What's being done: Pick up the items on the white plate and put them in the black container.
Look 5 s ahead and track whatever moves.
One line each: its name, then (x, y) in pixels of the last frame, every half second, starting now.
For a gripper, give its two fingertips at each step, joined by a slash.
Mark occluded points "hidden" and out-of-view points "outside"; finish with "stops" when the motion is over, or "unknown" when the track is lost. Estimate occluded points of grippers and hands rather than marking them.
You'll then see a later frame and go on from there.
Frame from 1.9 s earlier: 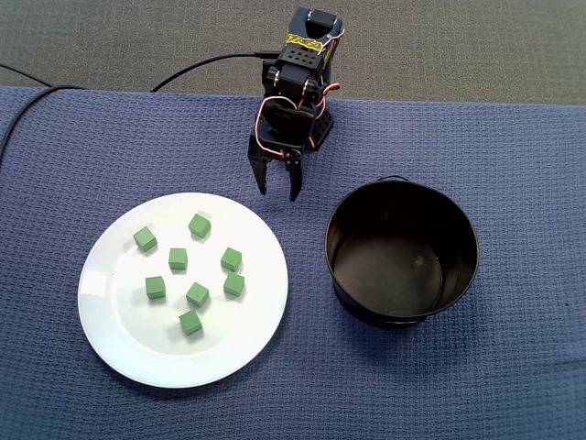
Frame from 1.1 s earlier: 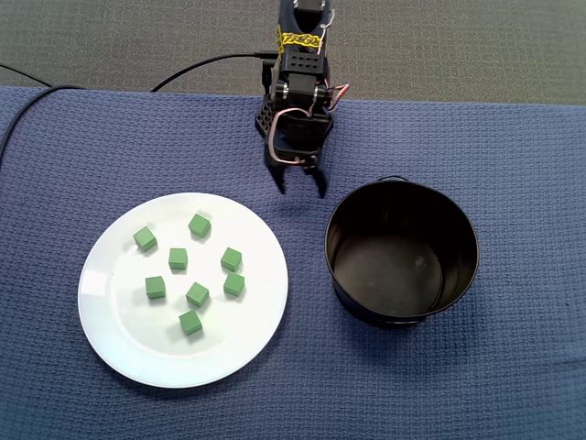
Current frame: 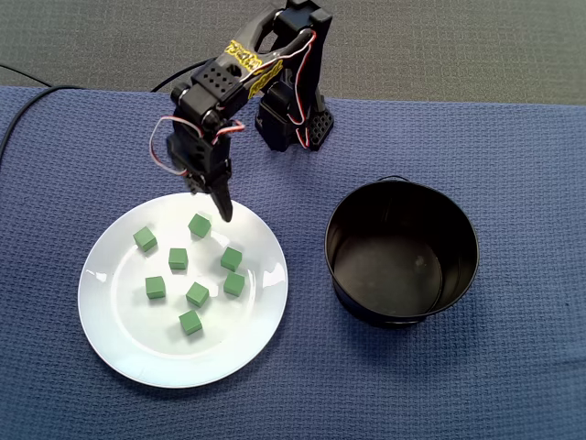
green cube: (200, 225) (200, 225) (199, 225) (197, 226) (176, 224) (216, 228) (296, 237) (376, 247) (405, 250) (401, 249) (396, 248)
gripper: (193, 195)/(211, 217) (183, 212)/(202, 232) (183, 217)/(197, 232) (185, 227)/(191, 233) (180, 227)/(182, 229) (181, 219)/(183, 220) (397, 211)/(401, 210) (408, 256)/(411, 256) (384, 261)/(416, 268) (289, 231)/(330, 238) (221, 248)/(254, 265)

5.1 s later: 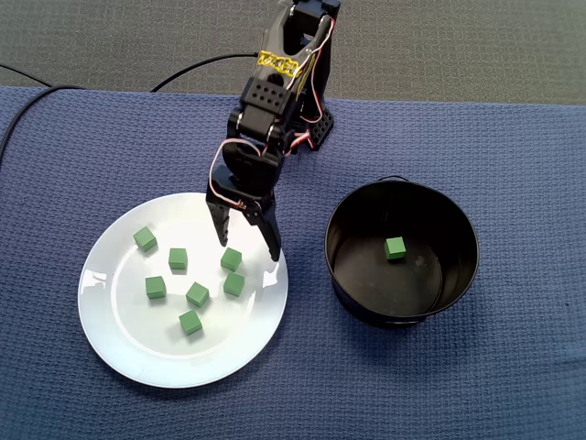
green cube: (231, 258) (231, 258) (231, 258) (227, 257) (220, 256) (254, 228) (374, 186) (388, 236) (388, 263) (385, 276) (385, 276)
gripper: (221, 249)/(253, 267) (208, 258)/(237, 277) (214, 259)/(238, 275) (214, 261)/(222, 266) (202, 269)/(205, 270) (229, 233)/(232, 234) (382, 193)/(385, 194) (384, 246)/(387, 248) (368, 227)/(404, 246) (254, 190)/(270, 210) (224, 226)/(222, 256)

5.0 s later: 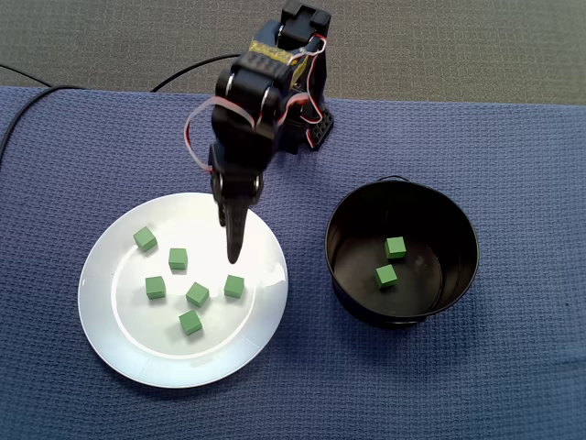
green cube: (234, 286) (234, 286) (234, 286) hidden hidden hidden (276, 202) (304, 217) (350, 242) (397, 267) (414, 269)
gripper: (224, 226)/(222, 256) (255, 254)/(250, 290) (246, 267)/(235, 304) (242, 262)/(231, 292) (243, 262)/(238, 277) (241, 266)/(240, 269) (206, 233)/(205, 235) (385, 185)/(388, 186) (398, 245)/(401, 247) (382, 256)/(392, 264) (372, 213)/(404, 236)

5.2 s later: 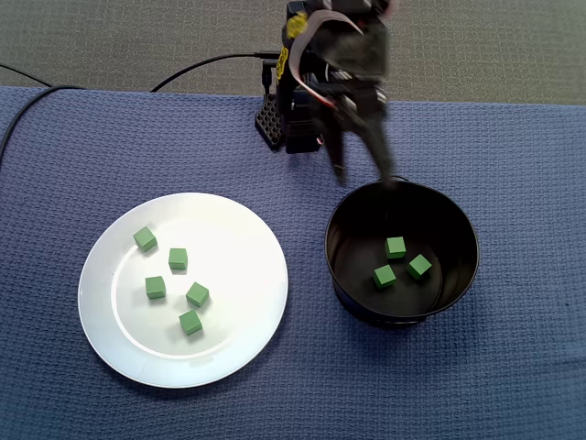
green cube: (178, 258) (178, 258) (178, 258) (178, 258) (178, 258) (178, 258) (178, 258) hidden (170, 177) (243, 206) (316, 235)
gripper: (338, 182)/(364, 198) (191, 190)/(182, 216) (175, 226)/(166, 255) (176, 235)/(170, 261) (180, 238)/(177, 255) (180, 242)/(178, 254) (180, 248)/(178, 258) (175, 240)/(174, 243) (205, 156)/(205, 157) (404, 203)/(406, 204) (388, 239)/(390, 241)

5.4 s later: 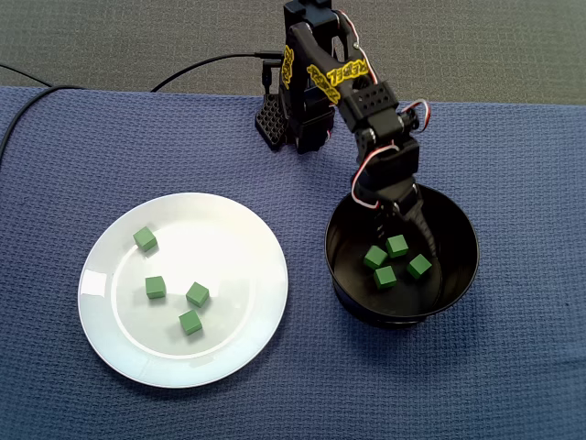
green cube: (145, 239) (145, 239) (145, 239) (145, 239) (145, 239) (145, 239) (143, 238) (139, 229) (133, 207) (228, 207) (367, 209)
gripper: (381, 238)/(413, 260) (330, 167)/(373, 184) (179, 168)/(197, 205) (139, 202)/(161, 232) (128, 218)/(150, 247) (126, 229)/(146, 257) (122, 235)/(137, 252) (126, 232)/(128, 234) (118, 199)/(119, 202) (188, 213)/(188, 215) (381, 219)/(384, 220)

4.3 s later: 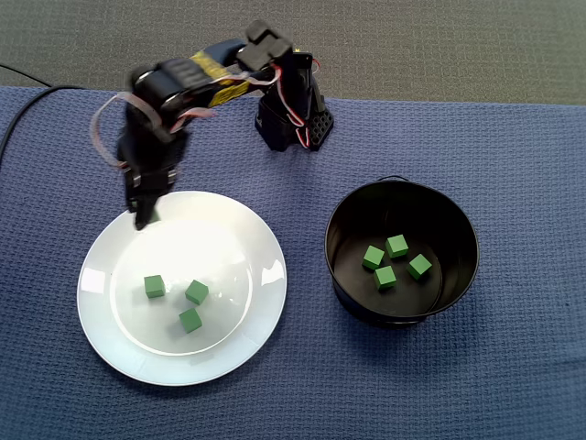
green cube: (418, 267) (418, 267) (418, 267) (435, 265) stops
green cube: (148, 214) (348, 195) (395, 230) (401, 273) stops
green cube: (196, 292) (196, 292) (196, 292) (196, 292) (196, 292) (196, 292) (196, 292) (193, 291) (189, 289) (183, 286) (176, 246)
gripper: (132, 209)/(133, 212) (336, 206)/(338, 207) (383, 241)/(386, 242) (365, 228)/(395, 248) (256, 213)/(290, 242) (185, 256)/(218, 280) (174, 277)/(203, 300) (169, 287)/(198, 310) (167, 290)/(196, 312) (168, 291)/(170, 293) (159, 267)/(160, 269)

